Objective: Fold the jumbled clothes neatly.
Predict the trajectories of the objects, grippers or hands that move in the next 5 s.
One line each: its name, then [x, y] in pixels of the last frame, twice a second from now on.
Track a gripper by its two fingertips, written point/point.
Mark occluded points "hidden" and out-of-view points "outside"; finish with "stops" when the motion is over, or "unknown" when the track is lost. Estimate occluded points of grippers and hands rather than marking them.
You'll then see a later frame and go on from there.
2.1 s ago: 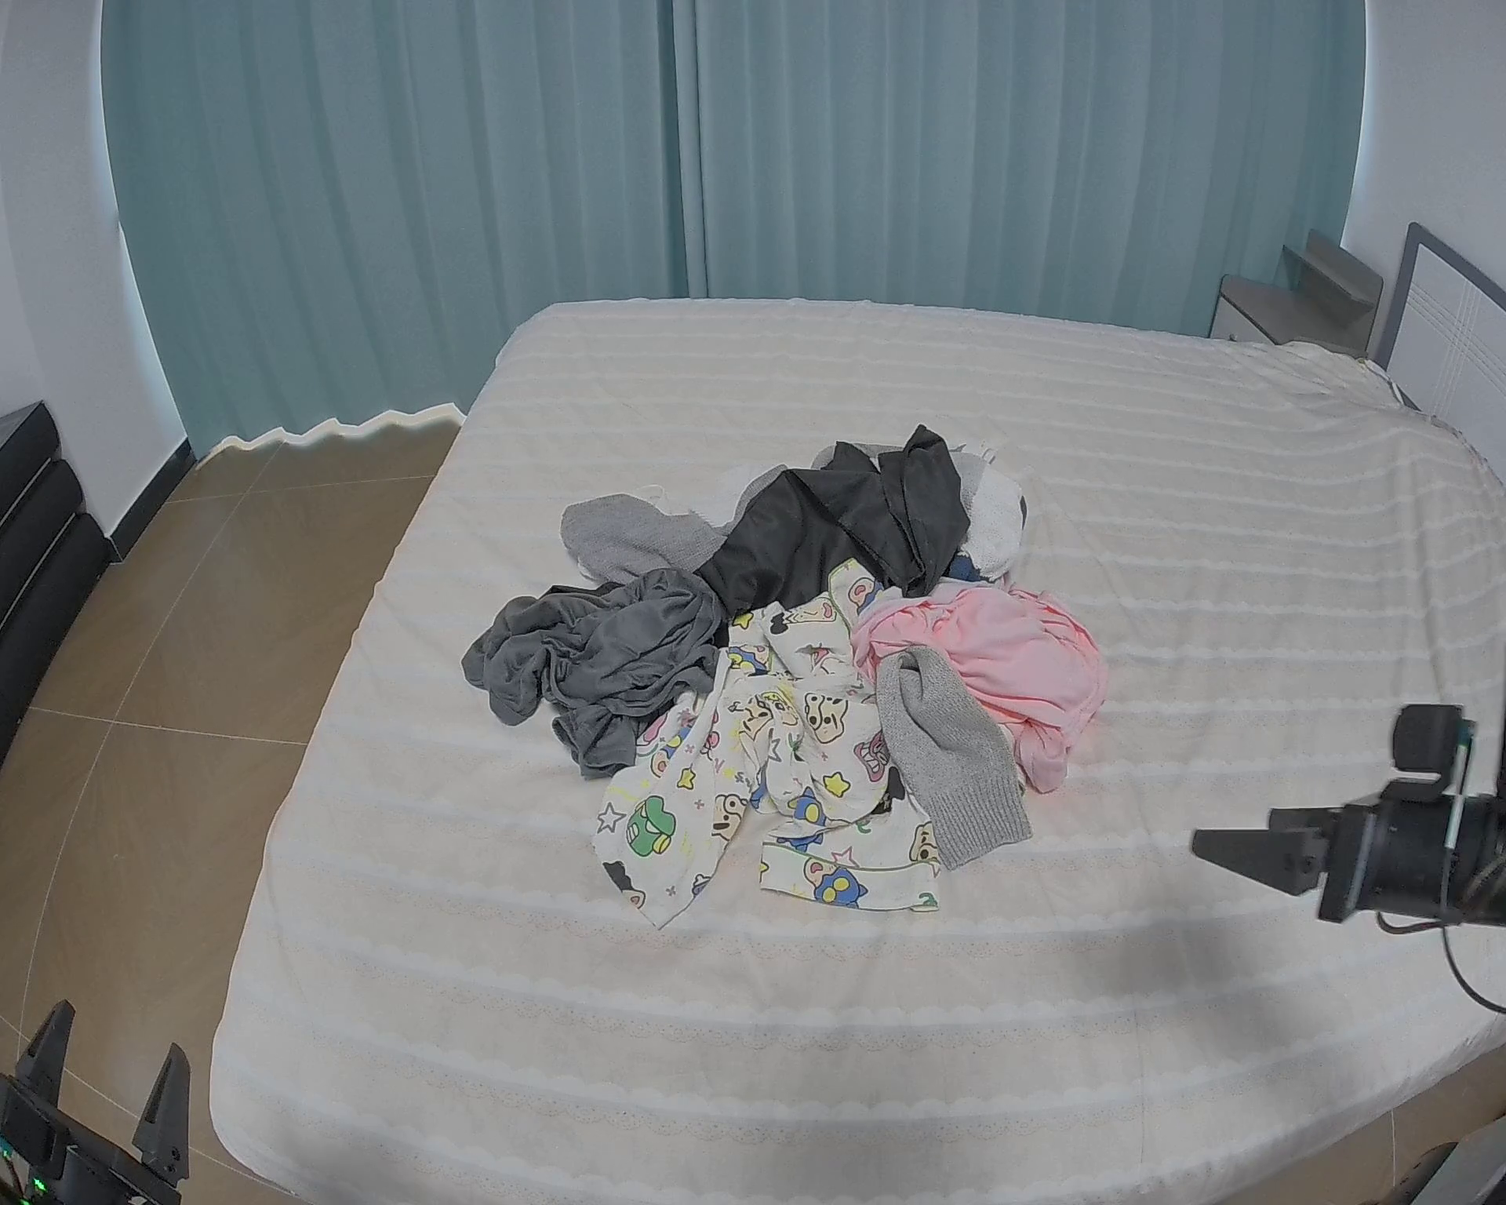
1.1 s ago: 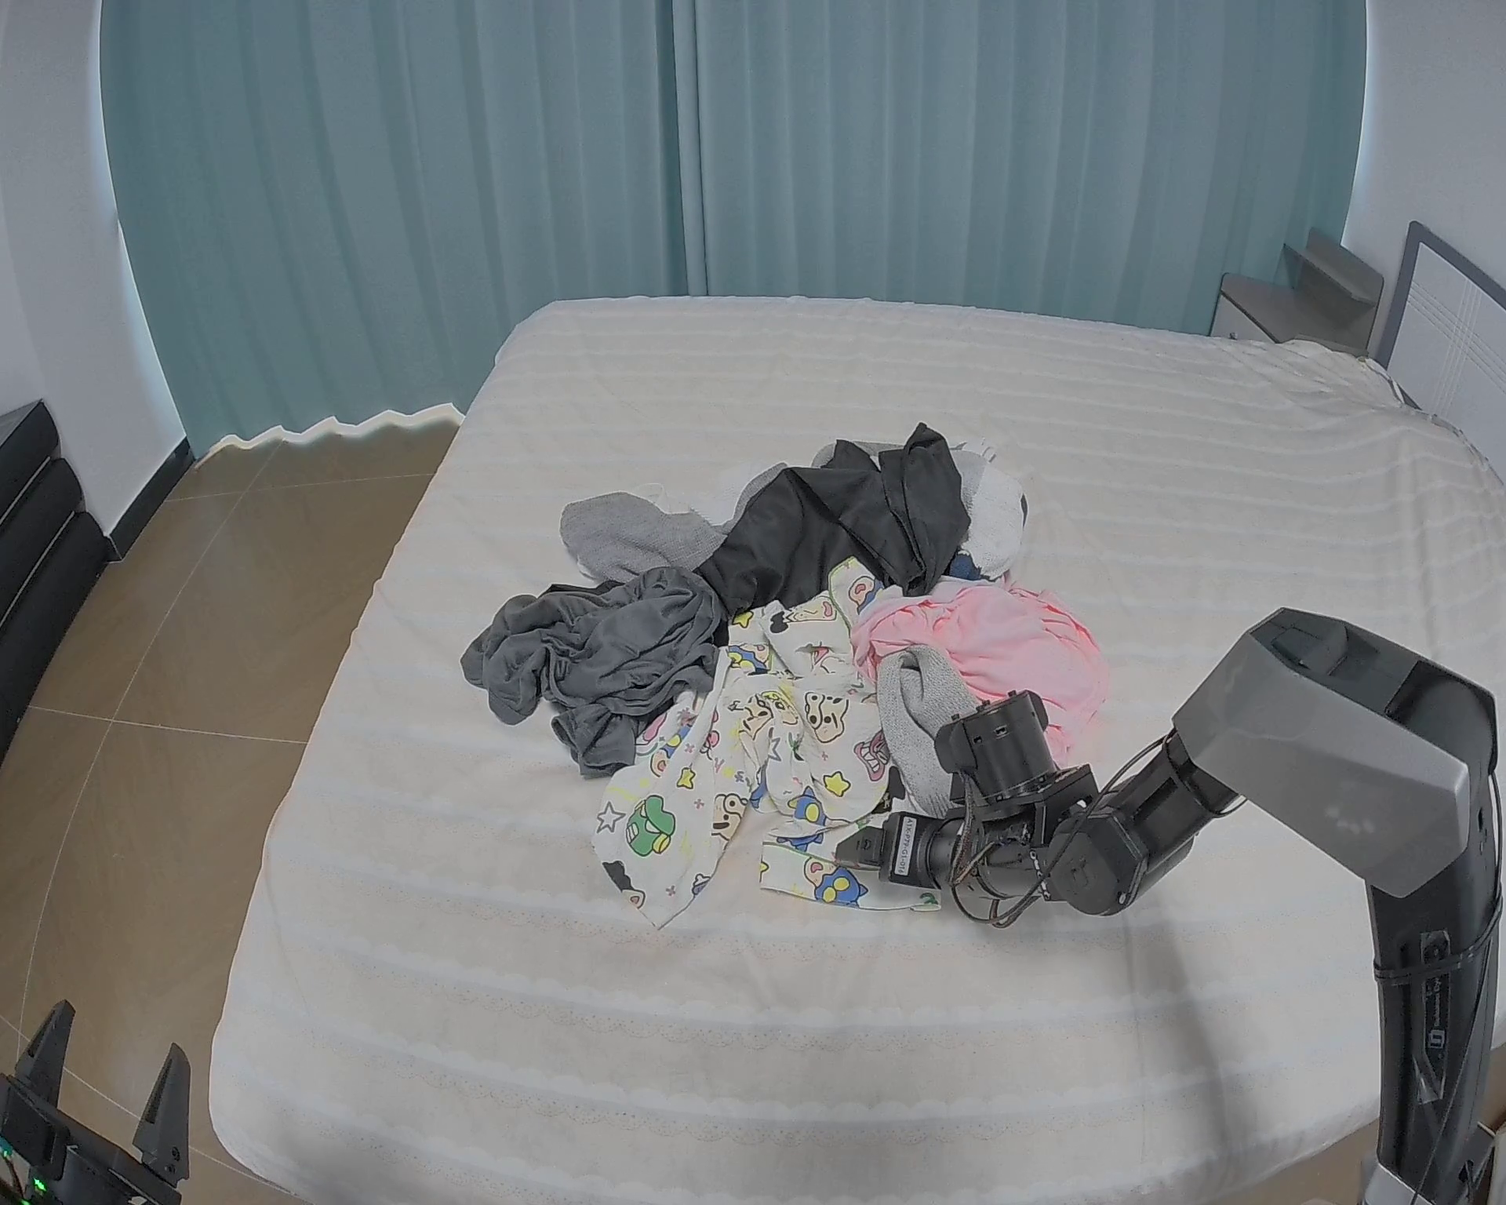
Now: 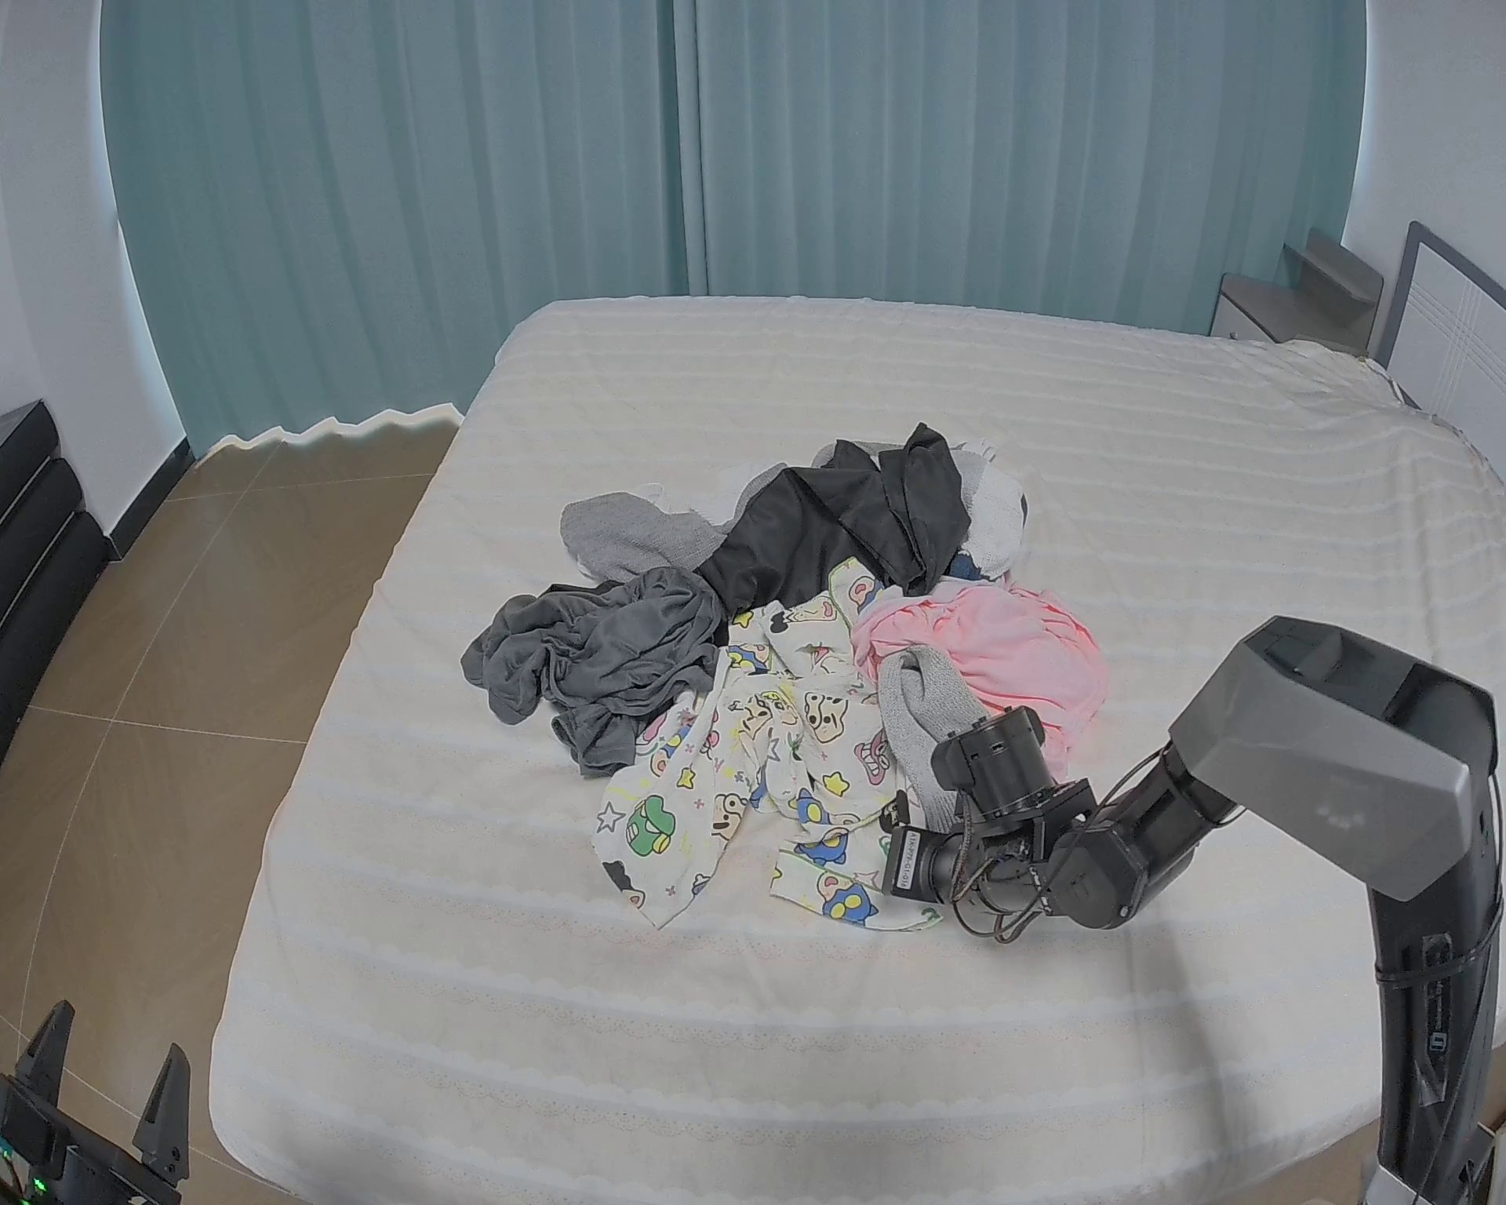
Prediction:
white cartoon-print pajama shirt: [769, 763] [805, 784] [855, 807] [905, 829] [944, 815] [969, 793] [963, 771] [950, 767] [946, 765] [948, 767] [955, 785]
robot's left gripper: [70, 1013]/[174, 1056] [70, 1013]/[174, 1056] [75, 1009]/[187, 1067] [87, 1010]/[204, 1095] [12, 907]/[100, 1021] [300, 947]/[387, 1093] [553, 956]/[637, 1070] [659, 933]/[758, 1016] [659, 920]/[761, 984] [675, 867]/[774, 916] [676, 857]/[680, 859]
robot's right gripper: [894, 862]/[899, 863] [938, 915]/[943, 916] [976, 880]/[981, 880] [1091, 769]/[1092, 768] [1175, 677]/[1174, 676] [1204, 544]/[1201, 545] [1148, 476]/[1145, 478] [1109, 473]/[1108, 476] [1104, 469]/[1103, 472] [1106, 478]/[1106, 481] [1129, 502]/[1129, 504]

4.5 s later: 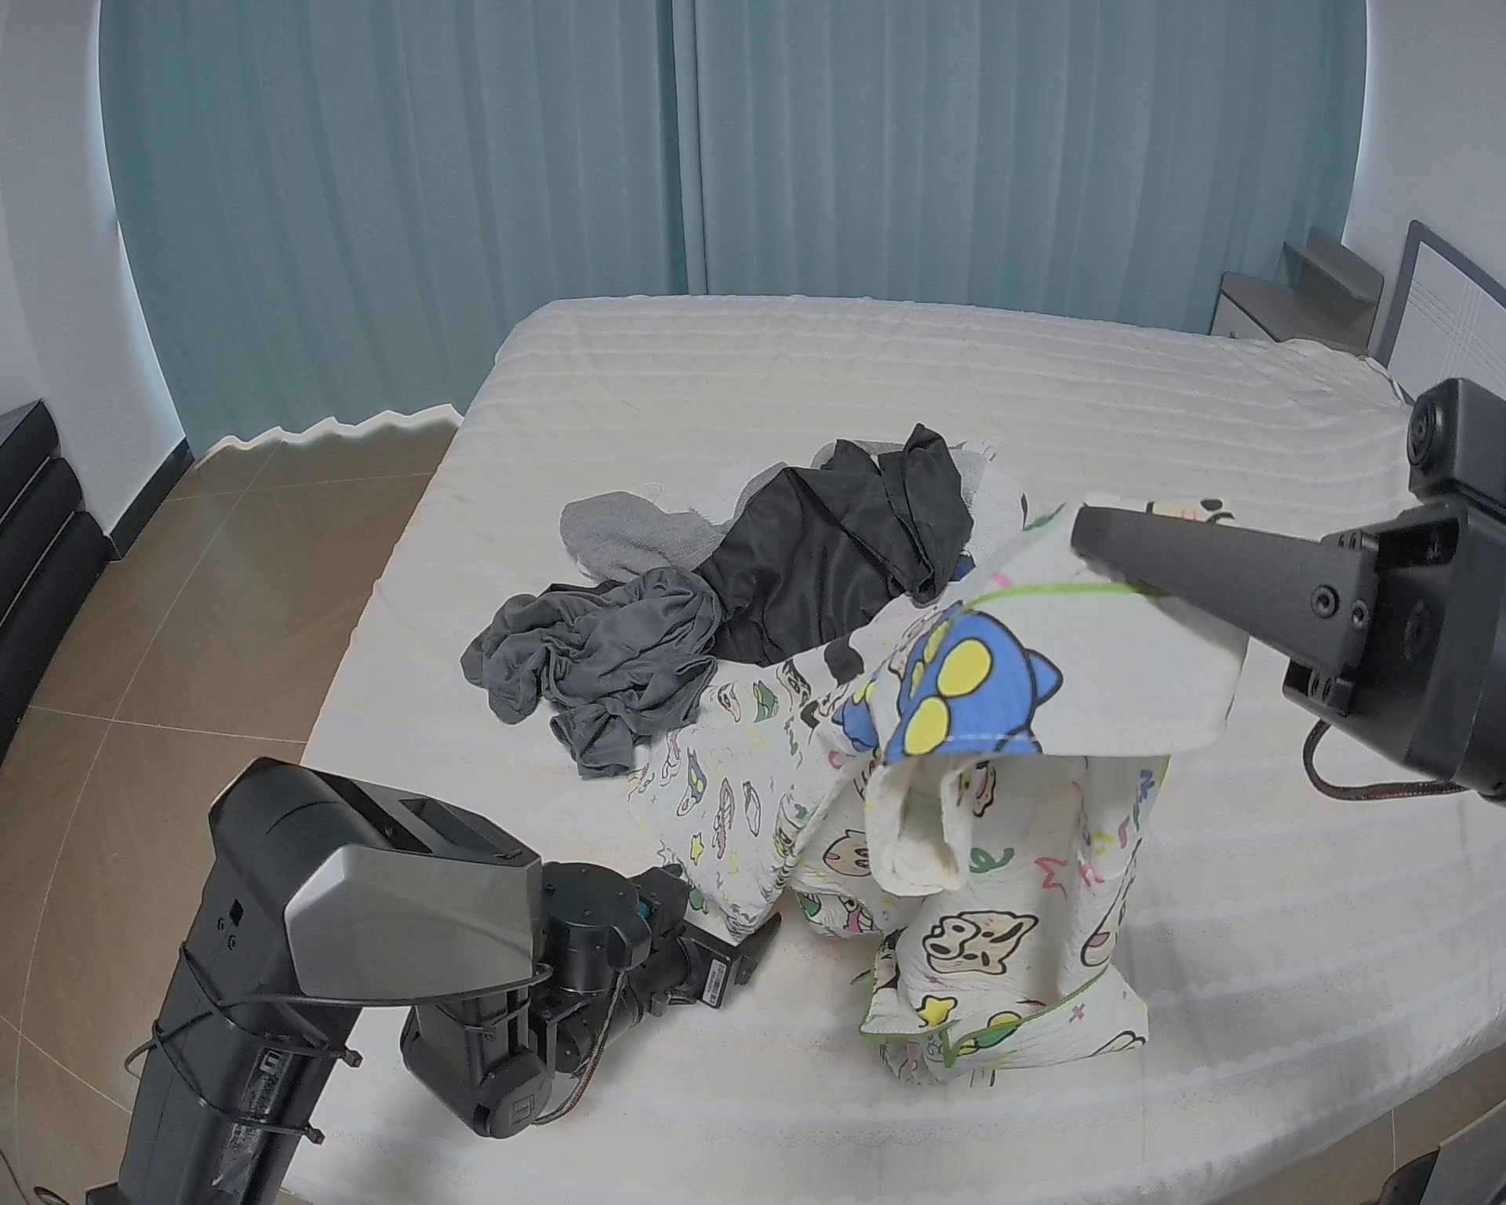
white cartoon-print pajama shirt: [948, 767] [955, 786] [897, 684] [839, 581] [789, 503] [771, 523] [761, 548] [764, 608] [763, 601] [762, 597] [762, 611]
robot's left gripper: [677, 865]/[768, 909] [669, 853]/[674, 854] [523, 665]/[529, 666] [378, 499]/[383, 499] [158, 218]/[163, 215] [83, 301]/[87, 299] [80, 374]/[83, 372] [54, 381]/[57, 380] stops
robot's right gripper: [1106, 481]/[1105, 483] [1134, 502]/[1134, 504] [1223, 487]/[1224, 490] [1322, 354]/[1322, 357] [1429, 133]/[1429, 139] [1477, 161]/[1475, 167] [1484, 207]/[1482, 212] outside outside outside outside

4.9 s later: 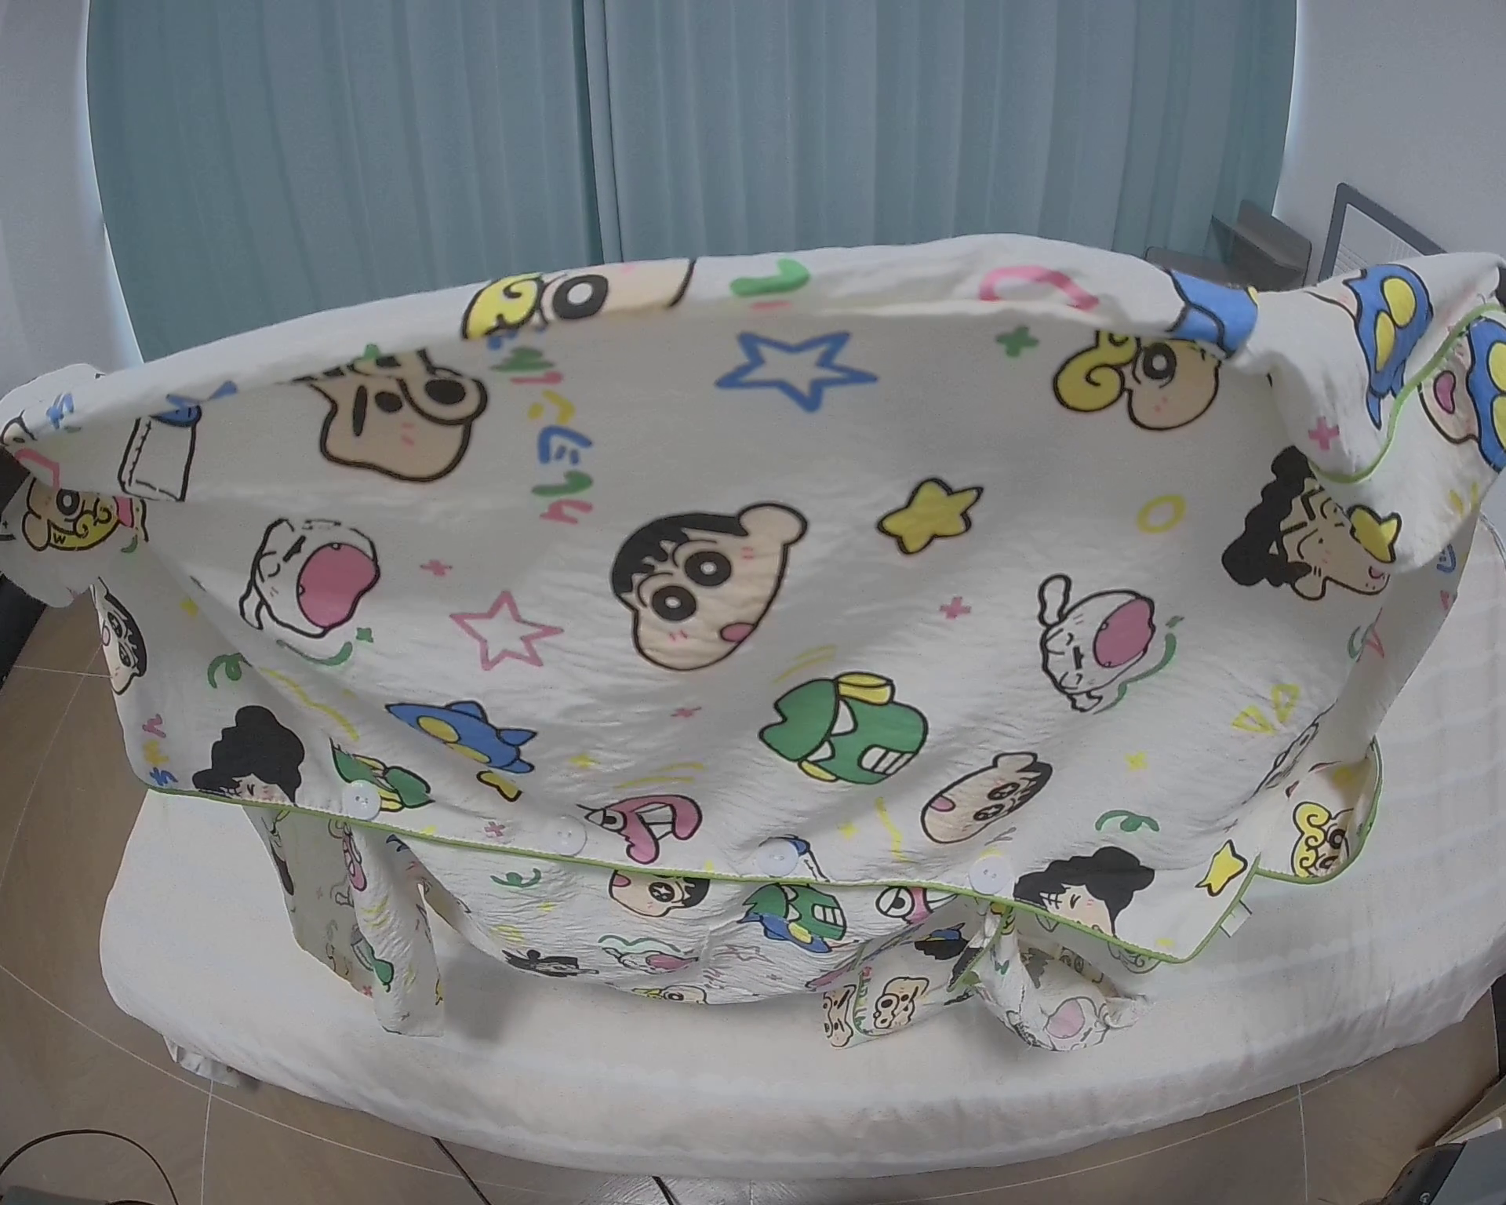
white cartoon-print pajama shirt: [762, 612] [760, 610] [760, 612] [760, 614] [760, 610] [762, 586] [774, 643] [815, 789] [836, 869] [832, 864] [838, 875]
robot's left gripper: [56, 386]/[58, 385] [56, 386]/[59, 385] [56, 386]/[59, 385] [56, 386]/[59, 385] [58, 391]/[61, 390] [59, 401]/[62, 400] [44, 403]/[46, 403] [131, 627]/[134, 629] [229, 785]/[233, 789] [294, 713]/[299, 716] [381, 676]/[387, 677]
robot's right gripper: outside outside outside/[1504, 275] outside/[1504, 273] [1504, 274]/[1503, 278] outside outside outside [1406, 536]/[1405, 537] [1363, 504]/[1364, 506] [1295, 485]/[1297, 488]

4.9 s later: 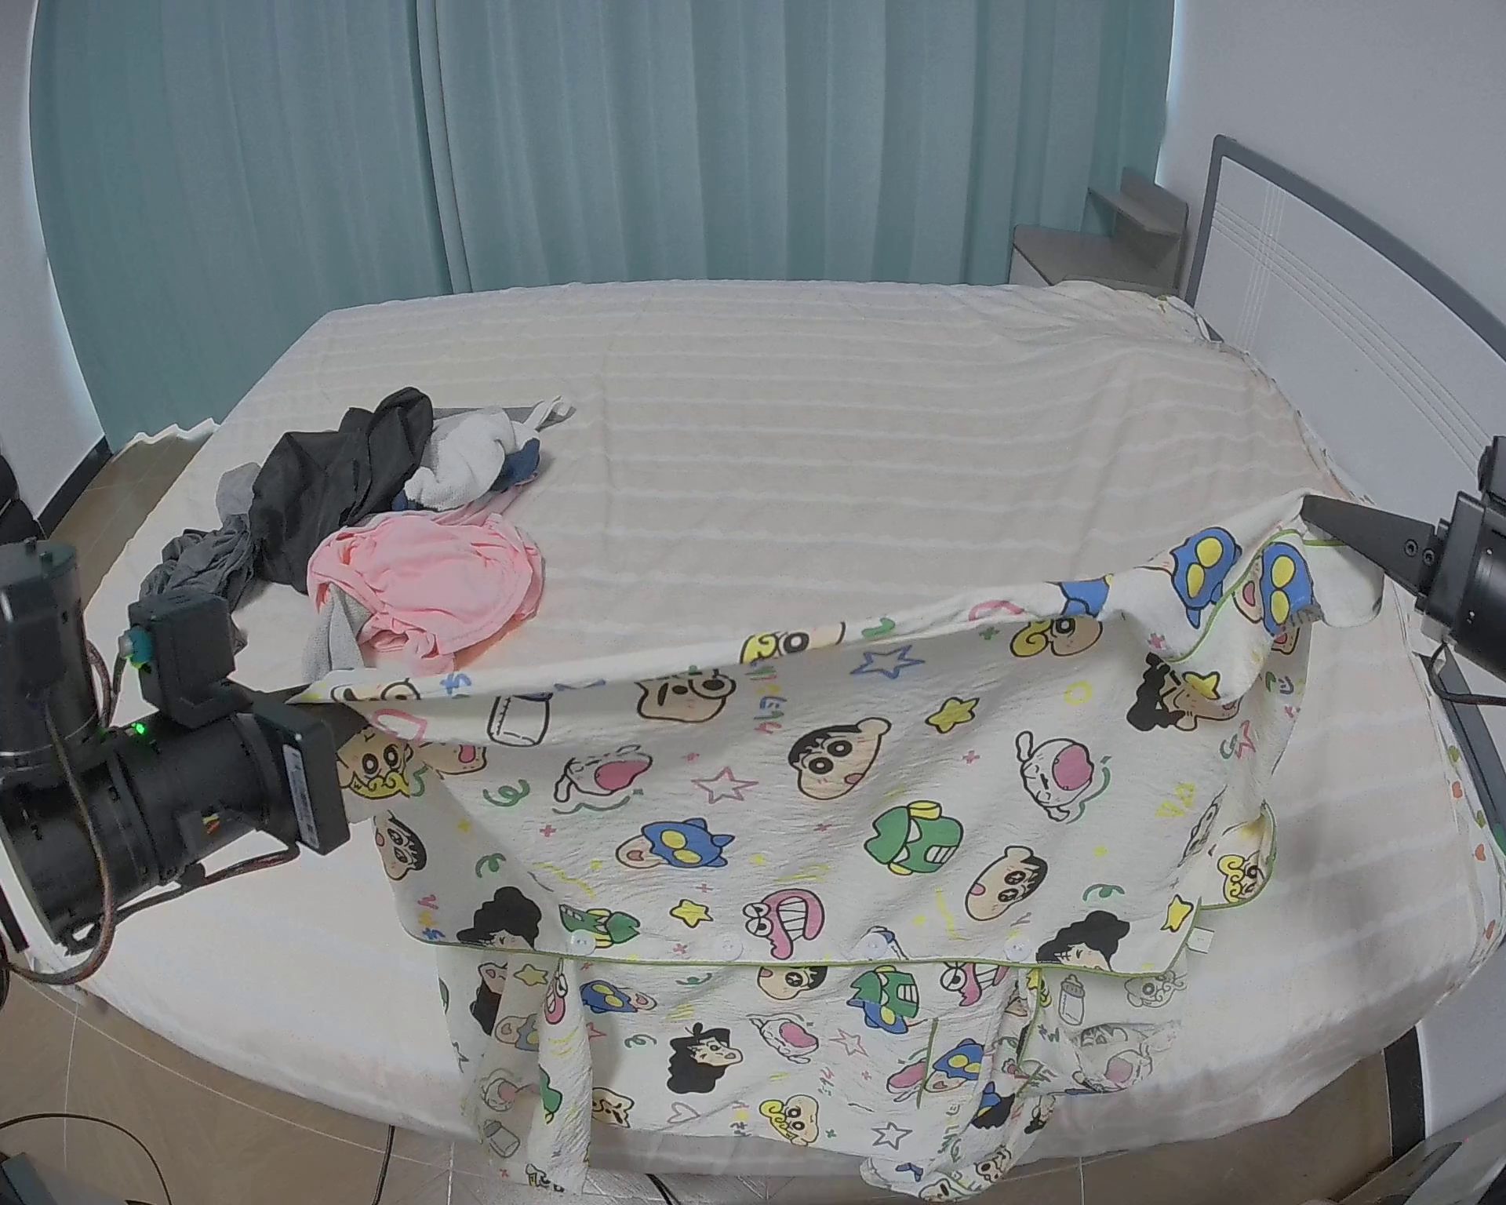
white cartoon-print pajama shirt: [838, 866] [838, 911] [835, 949] [821, 960] stops
robot's left gripper: [363, 683]/[368, 685] [477, 655]/[483, 656] [558, 719]/[563, 720] [573, 720]/[577, 721] [542, 712]/[644, 719] [507, 669]/[610, 664] [473, 669]/[578, 655] [422, 778]/[516, 734] [401, 786]/[489, 741] [402, 807]/[491, 764] [404, 811]/[494, 768]
robot's right gripper: [1311, 484]/[1312, 487] [1223, 491]/[1225, 493] [1142, 572]/[1144, 574] [1100, 616]/[1103, 617] [1071, 622]/[1121, 638] [1101, 607]/[1168, 636] [1058, 606]/[1122, 651] [985, 707]/[1057, 756] [967, 723]/[1037, 791] stops

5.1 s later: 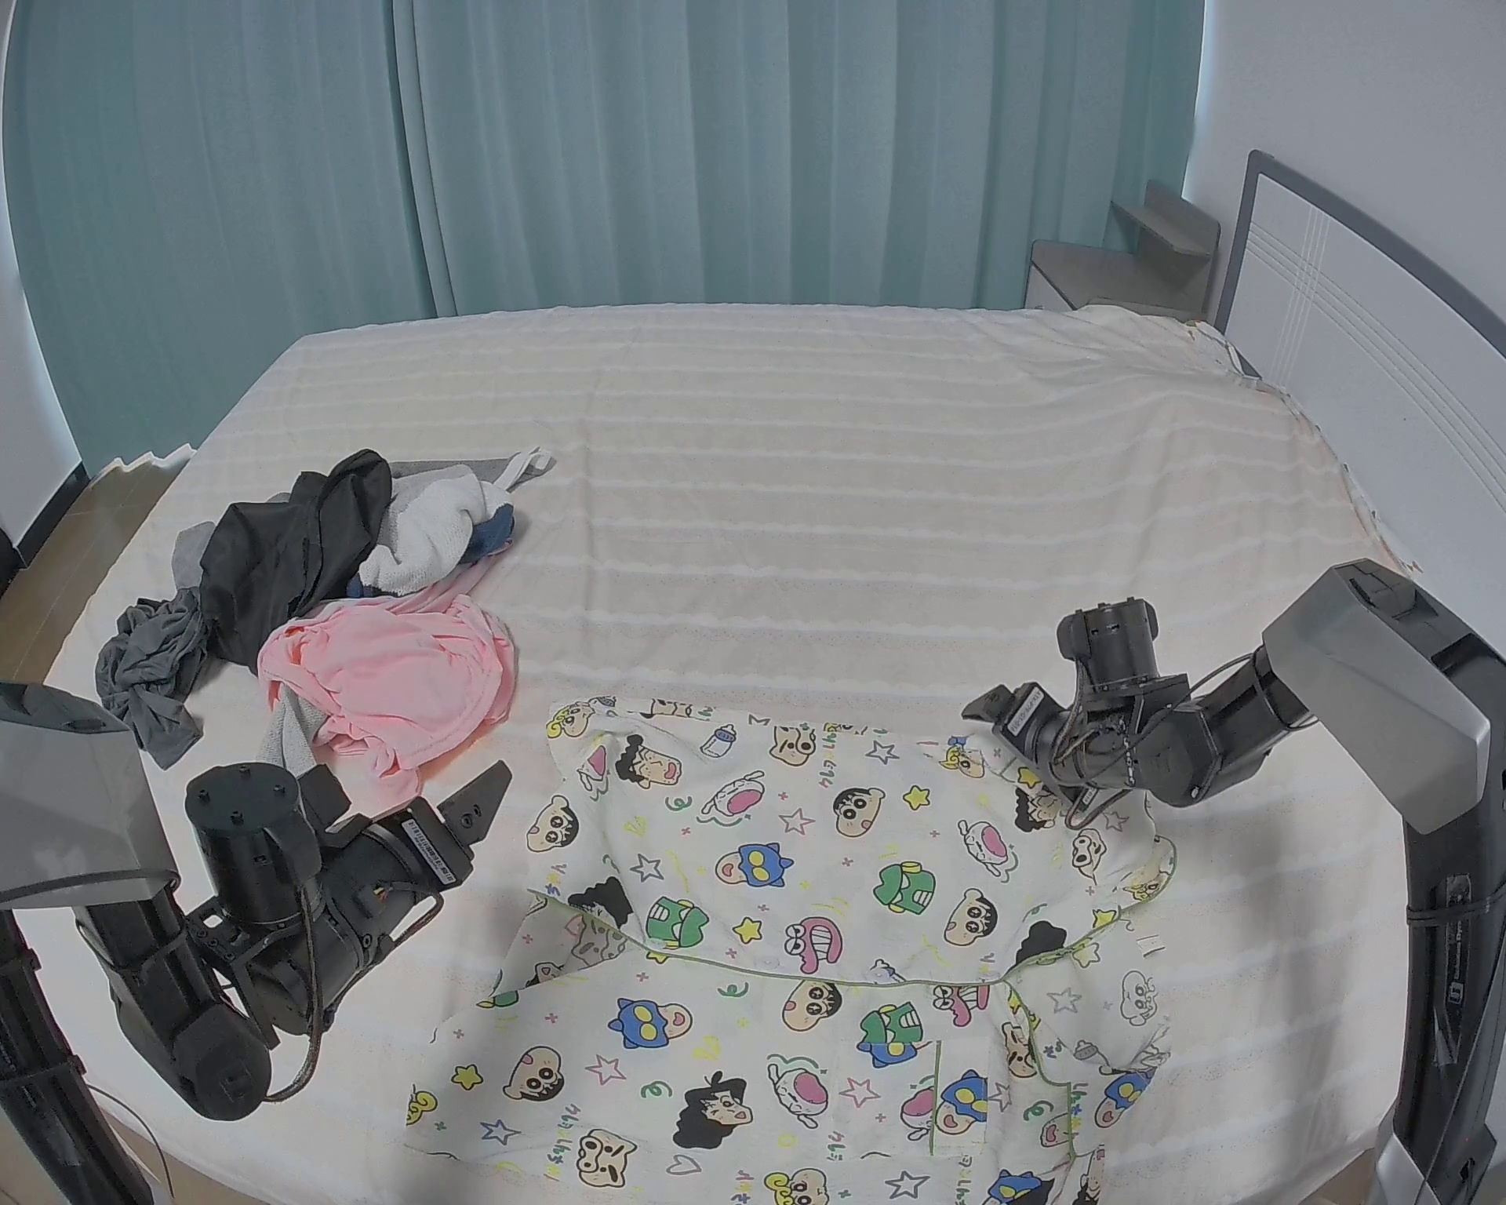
robot's left gripper: [404, 811]/[494, 768] [404, 811]/[494, 768] [408, 819]/[498, 777] [412, 831]/[503, 792] [413, 909]/[511, 899] [428, 1016]/[524, 1022] [448, 1026]/[542, 1024] [505, 1014]/[510, 1014] [571, 1031]/[575, 1032] [666, 1108]/[671, 1110] [609, 1105]/[719, 1152]
robot's right gripper: [967, 700]/[1036, 766] [962, 553]/[1023, 627] [930, 555]/[1001, 610] [970, 606]/[1045, 661] [1054, 700]/[1132, 751] [1122, 729]/[1192, 777] [1128, 739]/[1194, 785] [1127, 744]/[1194, 790] [1127, 745]/[1194, 791] [1125, 748]/[1192, 794] [1122, 763]/[1190, 808]

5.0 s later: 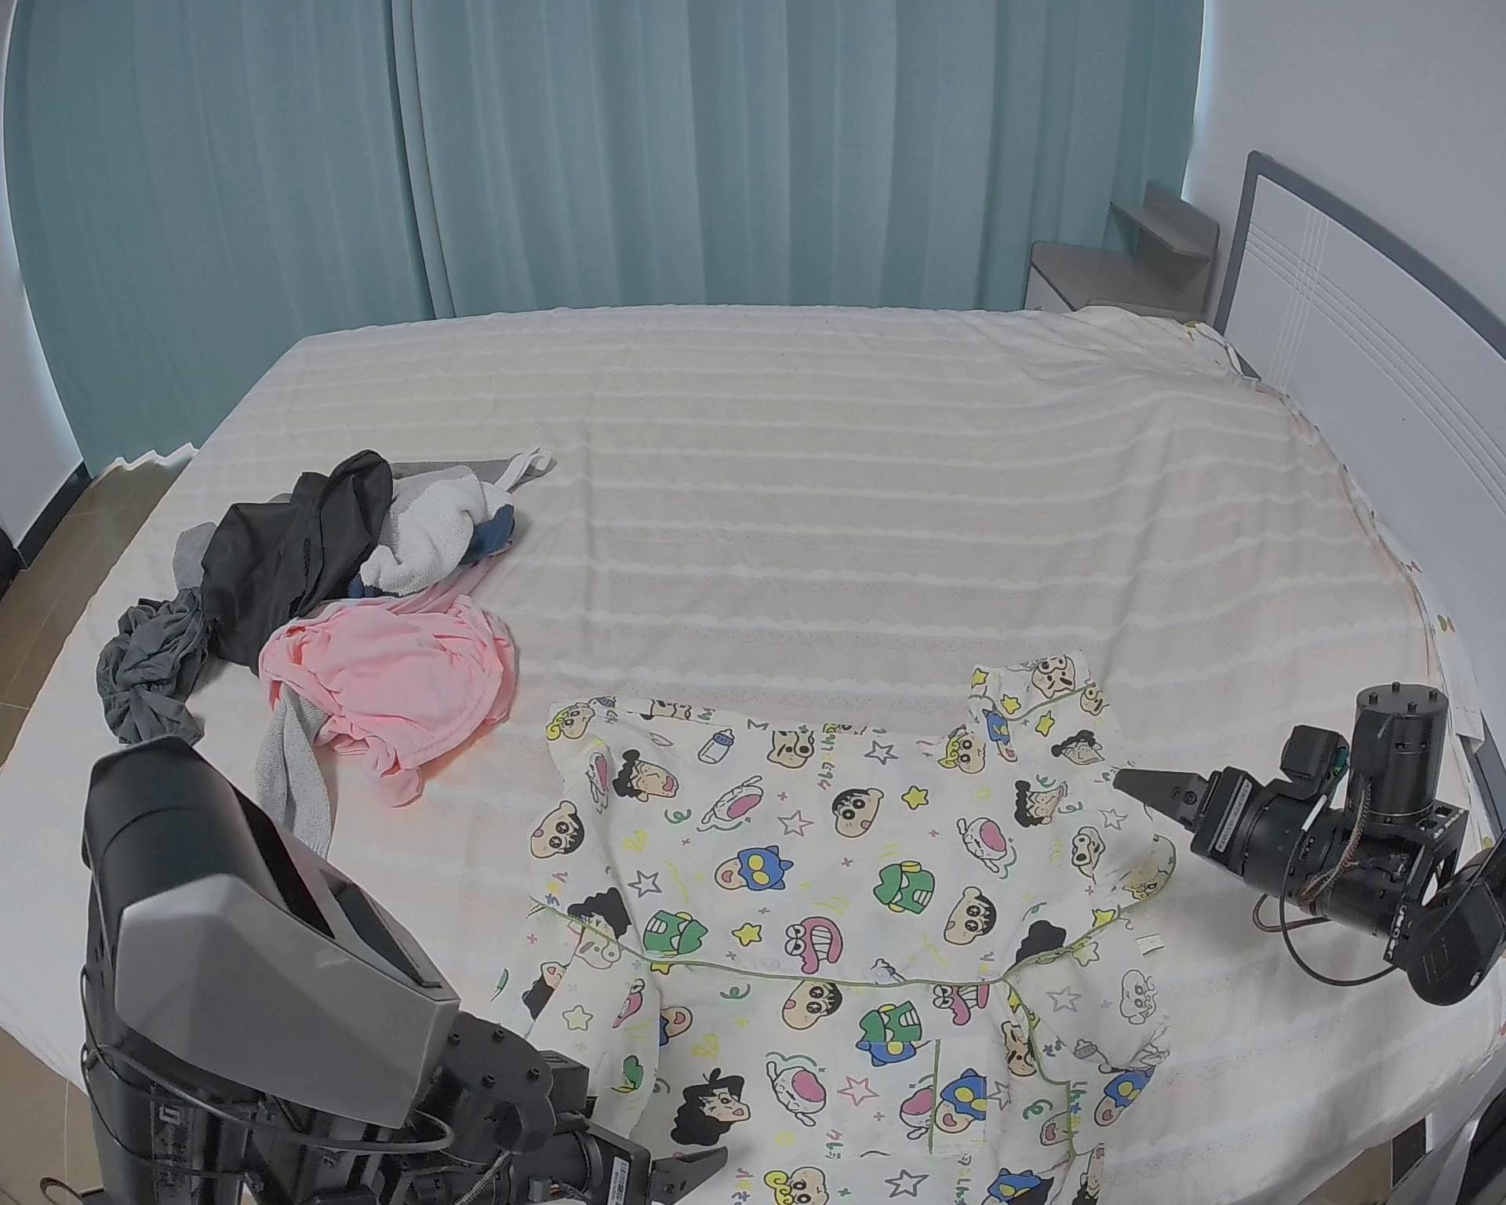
robot's left gripper: [609, 1105]/[719, 1152] [564, 1011]/[680, 1038] [540, 1023]/[634, 990] [569, 1040]/[649, 983] [604, 1032]/[697, 979] [624, 1022]/[721, 971] [609, 950]/[697, 878] [585, 995]/[687, 950] [653, 1026]/[758, 989] [653, 954]/[739, 882] [551, 850]/[630, 773]

